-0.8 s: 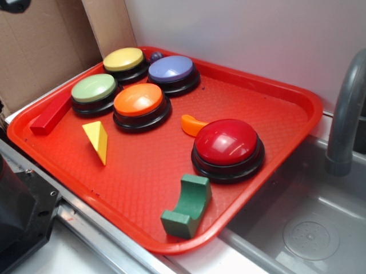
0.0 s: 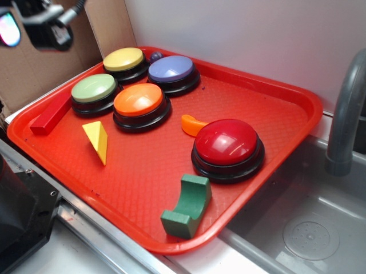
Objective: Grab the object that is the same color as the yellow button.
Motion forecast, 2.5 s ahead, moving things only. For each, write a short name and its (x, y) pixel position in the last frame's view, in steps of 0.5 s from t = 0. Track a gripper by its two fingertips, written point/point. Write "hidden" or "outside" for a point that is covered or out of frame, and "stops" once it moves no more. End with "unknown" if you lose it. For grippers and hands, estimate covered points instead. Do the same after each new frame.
yellow triangular block: (97, 140) (97, 140) (97, 140) (97, 140) (93, 130) (88, 120)
robot's right gripper: (16, 47)/(57, 49) (48, 110)/(95, 105) (73, 143)/(117, 138) (83, 150)/(123, 143) (90, 147)/(113, 142) (93, 113)/(115, 114)

